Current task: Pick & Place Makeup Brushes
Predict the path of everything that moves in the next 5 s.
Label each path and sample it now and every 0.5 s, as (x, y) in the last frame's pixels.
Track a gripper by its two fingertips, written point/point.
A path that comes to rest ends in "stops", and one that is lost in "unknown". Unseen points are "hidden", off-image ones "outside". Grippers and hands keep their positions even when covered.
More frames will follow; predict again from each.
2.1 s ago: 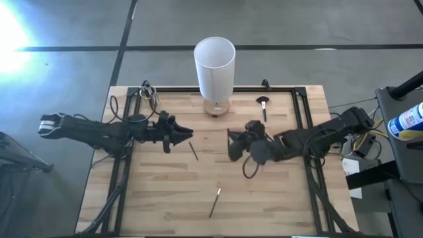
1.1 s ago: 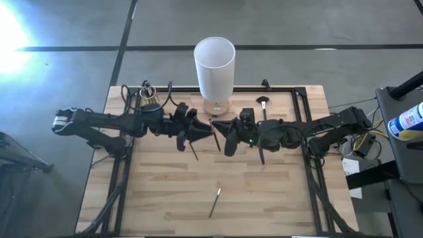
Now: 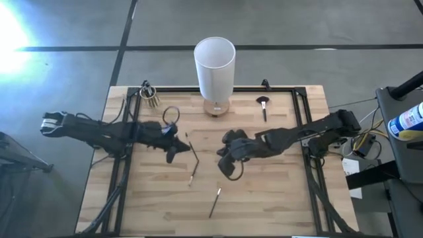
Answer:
black makeup brush with silver ferrule: (194, 173) (194, 173) (194, 173) (195, 174) (196, 173) (203, 170) (219, 160) (218, 160) (217, 159) (217, 159) (218, 153)
robot's left gripper: (191, 149)/(191, 149) (183, 163)/(183, 163) (192, 175)/(196, 177) (188, 184)/(193, 186) (187, 187)/(187, 187) (191, 179)/(191, 179) (206, 168)/(206, 168) (206, 166)/(206, 166) (206, 166)/(206, 166) (206, 165)/(206, 165) (204, 155)/(205, 157)
robot's right gripper: (218, 153)/(218, 152) (231, 147)/(231, 147) (241, 146)/(241, 146) (250, 143)/(250, 143) (251, 142)/(251, 142) (247, 141)/(247, 141) (237, 155)/(236, 149) (228, 156)/(226, 152) (227, 156)/(226, 155) (227, 157)/(225, 154) (228, 153)/(228, 152)

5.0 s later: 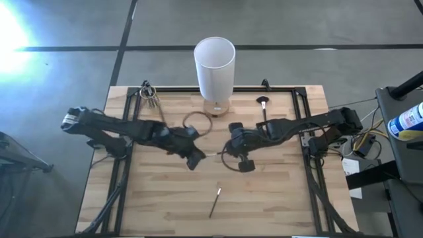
black makeup brush with silver ferrule: (218, 153) (215, 134) (212, 129) (206, 121) (185, 102) (154, 89) (149, 90) (150, 94) stops
robot's left gripper: (204, 155)/(205, 157) (206, 136)/(206, 140) (206, 120)/(207, 123) (205, 115)/(205, 115) (176, 90)/(176, 90) (154, 70)/(154, 70) (146, 75)/(146, 75) (148, 83)/(148, 83) (148, 87)/(151, 87) (158, 89)/(160, 90) (177, 110)/(178, 110)
robot's right gripper: (228, 153)/(228, 152) (223, 141)/(223, 140) (215, 135)/(215, 135) (215, 135)/(215, 133) (216, 131)/(217, 127) (217, 121)/(217, 121) (223, 118)/(223, 118) (225, 116)/(225, 116) (225, 116)/(225, 116) (232, 118)/(232, 118) (238, 127)/(238, 127)

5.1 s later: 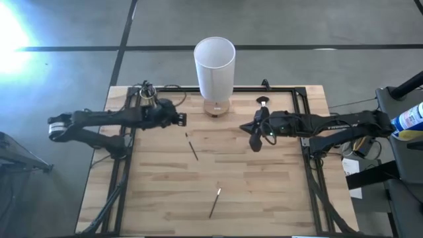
thin black makeup brush: (192, 147) (192, 147) (192, 147) (185, 148) (179, 134) (168, 104) hidden hidden hidden hidden hidden
robot's left gripper: (179, 114)/(179, 115) (181, 132)/(185, 132) (184, 135)/(188, 134) (184, 135)/(184, 135) (179, 118)/(179, 118) (156, 83)/(156, 83) (151, 66)/(151, 66) (144, 69)/(144, 69) (145, 75)/(145, 75) (149, 78)/(149, 78) (148, 84)/(148, 84)

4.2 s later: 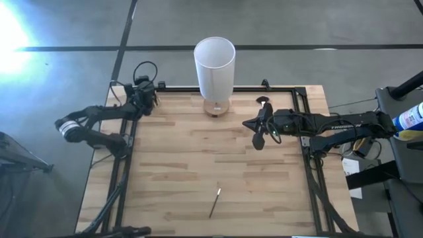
slim makeup brush with silver tip: (215, 202) (215, 202) (215, 202) (215, 202) (215, 202) (215, 202) (215, 202) (215, 202) (215, 202) (212, 198) (211, 190)
robot's left gripper: (146, 77)/(146, 77) (150, 79)/(150, 79) (149, 86)/(149, 86) (148, 86)/(151, 86) (165, 91)/(165, 91) (182, 130)/(182, 130) (182, 146)/(182, 146) (181, 148)/(181, 148) (181, 148)/(181, 148) (181, 152)/(181, 152) (186, 167)/(187, 168)
robot's right gripper: (242, 124)/(242, 124) (243, 123)/(243, 123) (242, 124)/(242, 124) (242, 125)/(242, 125) (246, 129)/(246, 129) (246, 139)/(246, 139) (239, 172)/(239, 172) (226, 187)/(224, 183) (221, 192)/(219, 188) (221, 190)/(221, 189) (219, 183)/(219, 183)

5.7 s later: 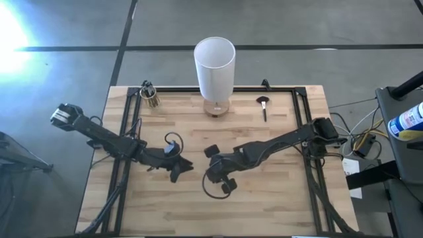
slim makeup brush with silver tip: (214, 176) (212, 171) (211, 171) (211, 171) (206, 170) (203, 168) (201, 166) (203, 164) (206, 157) (200, 134) (194, 128)
robot's left gripper: (192, 165)/(193, 168) (194, 164)/(196, 169) (202, 166)/(203, 171) (206, 168)/(206, 174) (198, 175)/(198, 178) (191, 171)/(191, 173) (186, 167)/(187, 169) (185, 160)/(186, 161) (182, 141)/(182, 142) (179, 129)/(179, 130) (182, 119)/(182, 120)
robot's right gripper: (207, 173)/(207, 173) (206, 170)/(206, 170) (206, 170)/(206, 170) (205, 169)/(205, 169) (211, 172)/(211, 172) (210, 167)/(210, 163) (209, 164)/(209, 162) (212, 165)/(212, 165) (210, 159)/(210, 159) (209, 141)/(209, 141) (201, 140)/(201, 139)

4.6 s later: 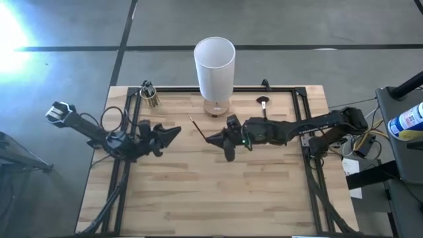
slim makeup brush with silver tip: (198, 129) (192, 128) (192, 129) (192, 130) (186, 100) (168, 91) (151, 89) (151, 93) stops
robot's left gripper: (180, 128)/(180, 129) (183, 118)/(183, 119) (186, 117)/(186, 120) (188, 115)/(188, 116) (185, 90)/(186, 90) (157, 72)/(157, 72) (146, 72)/(146, 72) (146, 81)/(149, 81) (147, 82)/(151, 82) (181, 90)/(181, 91) (186, 105)/(186, 105)
robot's right gripper: (207, 140)/(207, 140) (201, 139)/(201, 139) (201, 141)/(201, 140) (202, 141)/(202, 141) (216, 130)/(216, 130) (239, 115)/(239, 115) (248, 106)/(248, 106) (248, 107)/(248, 107) (249, 103)/(249, 103) (263, 102)/(263, 102) (262, 104)/(265, 104)

